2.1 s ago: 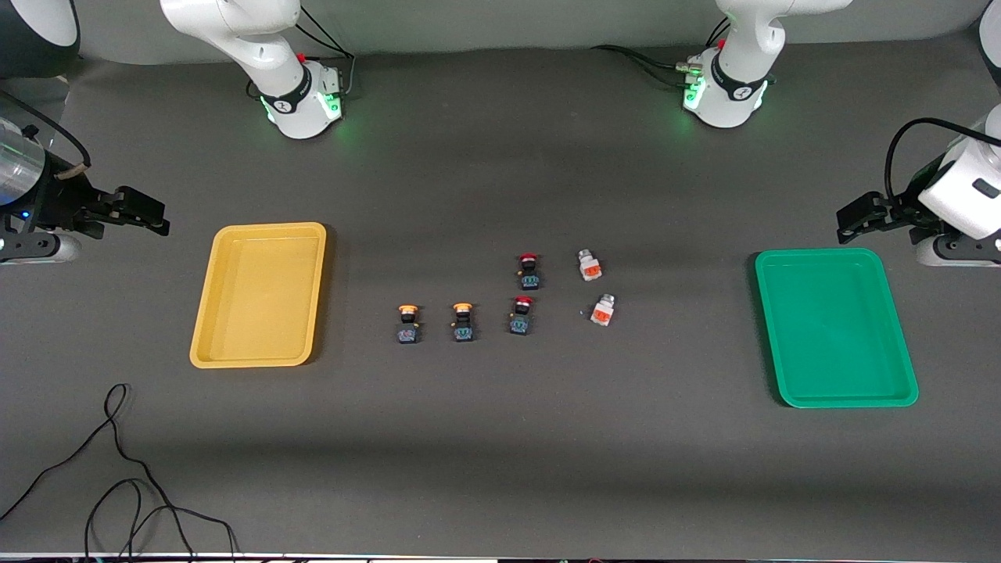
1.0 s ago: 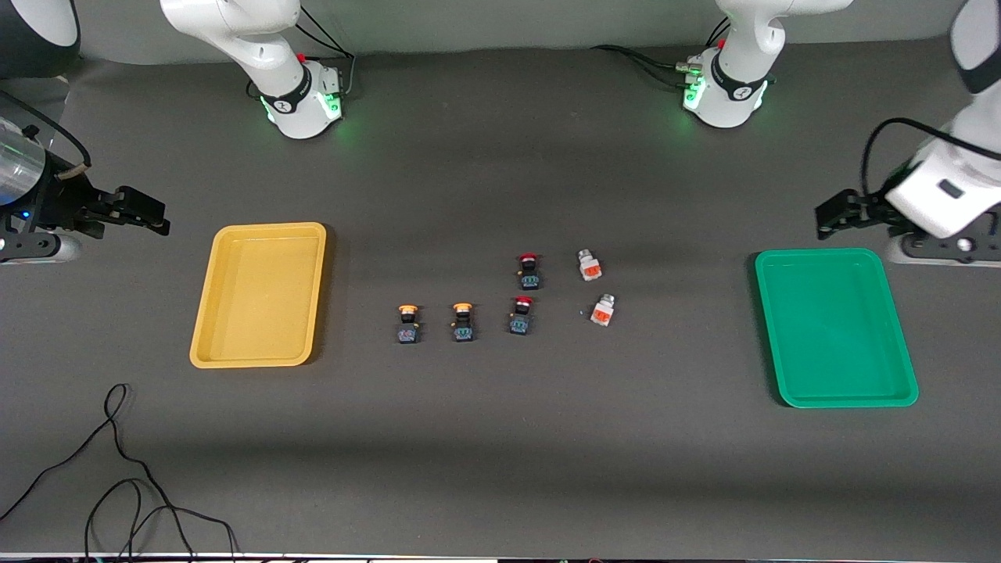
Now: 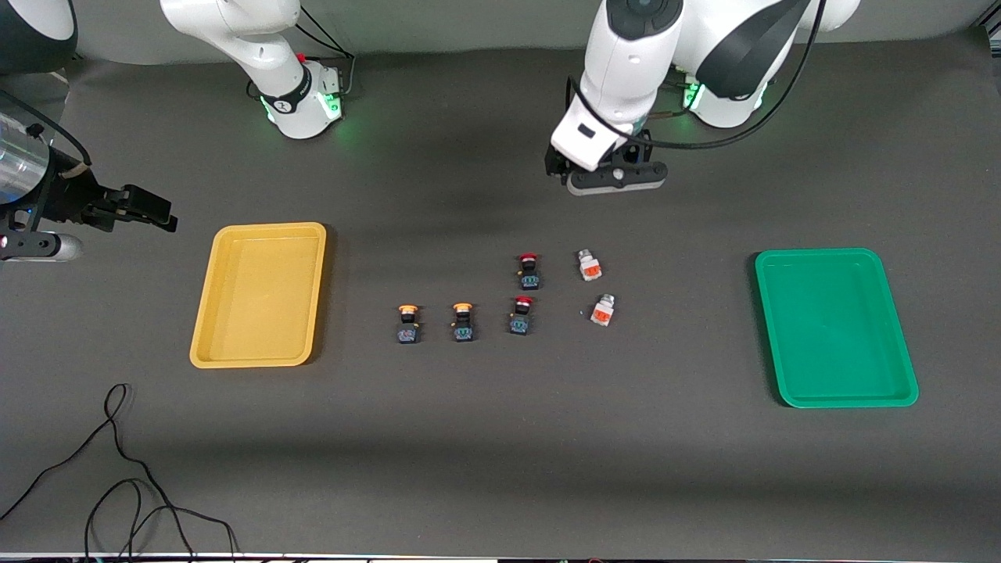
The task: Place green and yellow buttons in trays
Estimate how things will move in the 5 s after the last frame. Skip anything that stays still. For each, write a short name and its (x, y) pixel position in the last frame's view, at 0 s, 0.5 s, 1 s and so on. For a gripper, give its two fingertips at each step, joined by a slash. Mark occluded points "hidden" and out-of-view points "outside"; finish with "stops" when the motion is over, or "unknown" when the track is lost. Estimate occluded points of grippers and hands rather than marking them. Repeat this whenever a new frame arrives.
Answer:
yellow-capped black button: (408, 324) (408, 324) (408, 324) (408, 324) (408, 324) (409, 324) (409, 326) (402, 324) (332, 306) (265, 301) (260, 305)
white and orange button: (590, 264) (590, 264) hidden hidden hidden hidden hidden (811, 262) (841, 282) (804, 306) (794, 310)
robot's left gripper: (565, 180)/(618, 174) (570, 221)/(615, 215) (574, 262)/(614, 256) (578, 280)/(616, 272) (569, 271)/(602, 265) (578, 274)/(595, 270) (623, 255)/(643, 250) (808, 265)/(830, 266) (829, 288)/(850, 289) (788, 314)/(807, 314) (787, 319)/(829, 318)
robot's right gripper: (116, 226)/(174, 227) (195, 223)/(251, 228) (284, 262)/(336, 271) (333, 291)/(379, 299) (370, 314)/(411, 321) (387, 321)/(426, 327) (393, 325)/(423, 330) (400, 331)/(417, 334) (332, 302)/(352, 305) (246, 299)/(266, 299) (258, 310)/(276, 309)

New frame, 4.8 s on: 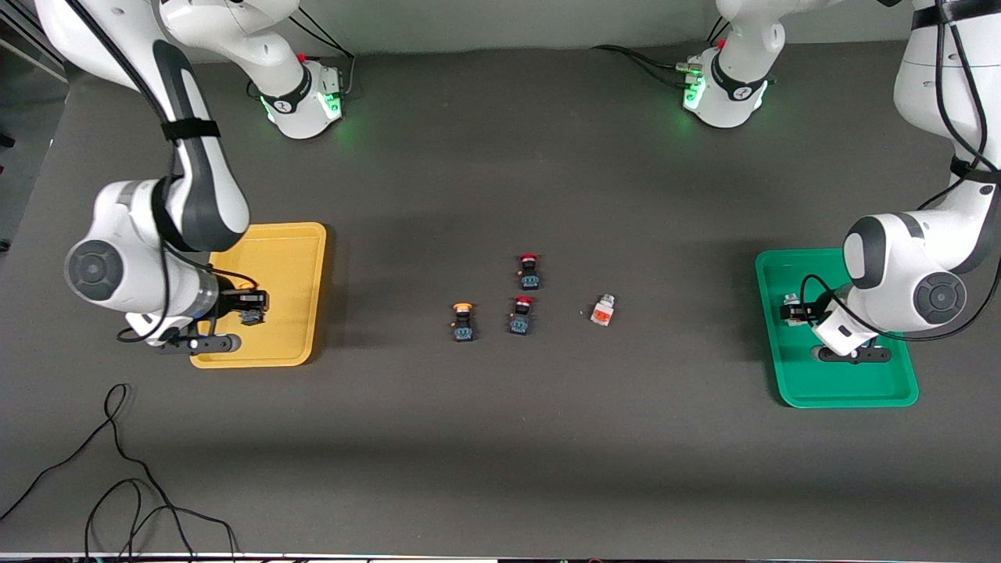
yellow-capped black button: (250, 306) (272, 304) (281, 305) (283, 305) (283, 305) (283, 305) hidden (283, 305) stops
white and orange button: (602, 310) (602, 310) (602, 310) (602, 310) (602, 310) hidden hidden hidden hidden (877, 285) (865, 307)
robot's left gripper: (785, 314)/(813, 314) (821, 310)/(870, 309) (825, 304)/(880, 307) (664, 287)/(713, 306) (591, 292)/(632, 314) (585, 302)/(622, 322) (589, 304)/(615, 318) (601, 309)/(618, 315) (692, 291)/(714, 295) (833, 287)/(856, 287) (850, 309)/(870, 309)
robot's right gripper: (246, 308)/(265, 307) (267, 307)/(285, 307) (275, 307)/(291, 307) (263, 306)/(300, 306) (243, 299)/(286, 297) (280, 299)/(325, 302) (385, 306)/(428, 317) (428, 326)/(468, 336) (443, 326)/(481, 334) (451, 330)/(474, 335) (448, 334)/(466, 339)

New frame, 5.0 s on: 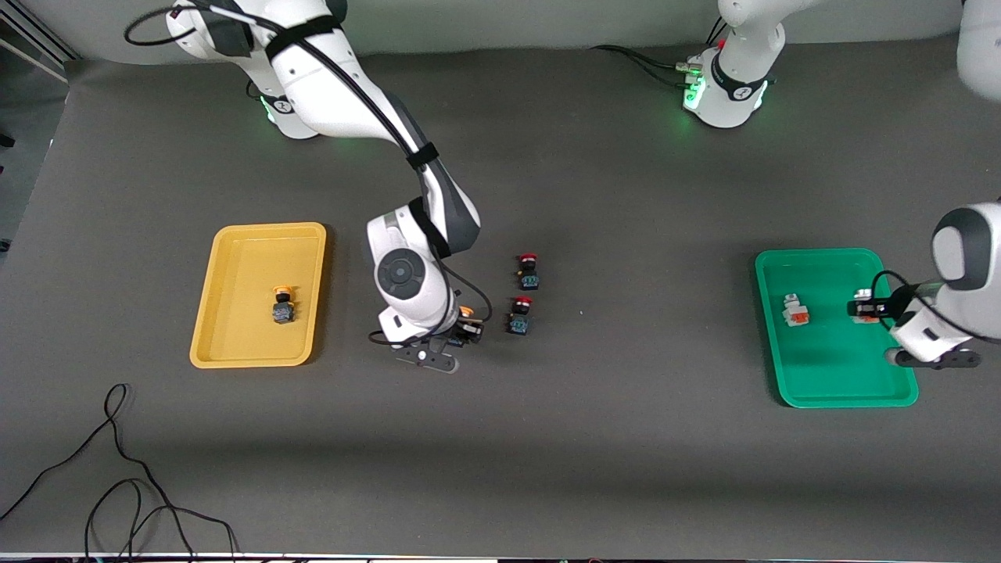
yellow-capped black button: (465, 325) (371, 302) (223, 291) (200, 307) (222, 321) (234, 325) (242, 328) stops
white and orange button: (865, 306) (846, 316) stops
robot's left gripper: (850, 309)/(871, 309) (834, 318)/(854, 318) (860, 318)/(907, 316) (920, 270)/(987, 270) (908, 239)/(982, 243) (855, 240)/(926, 250) (841, 241)/(907, 245) (841, 241)/(908, 243) stops
robot's right gripper: (448, 334)/(467, 339) (355, 310)/(377, 315) (217, 301)/(240, 300) (181, 323)/(202, 319) (223, 333)/(241, 328) (234, 335)/(253, 330) (216, 335)/(252, 325) (143, 321)/(184, 309) (61, 272)/(111, 258) (72, 235)/(132, 234) (95, 229)/(155, 239)

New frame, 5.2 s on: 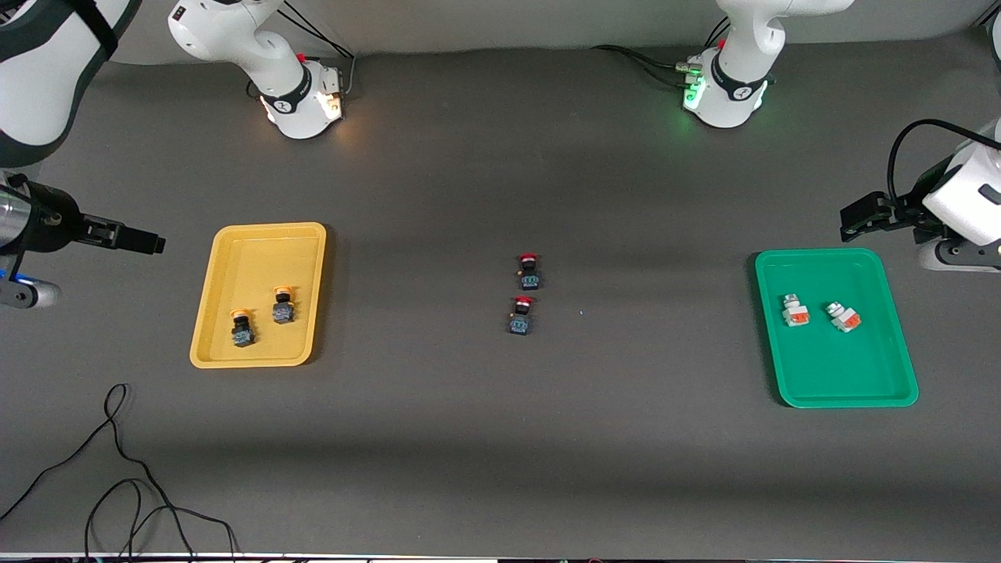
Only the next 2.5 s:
robot's right gripper: (104, 231)/(161, 245) (115, 230)/(167, 246) (99, 215)/(153, 227) (107, 212)/(163, 218) (103, 237)/(162, 236) (108, 242)/(165, 241)

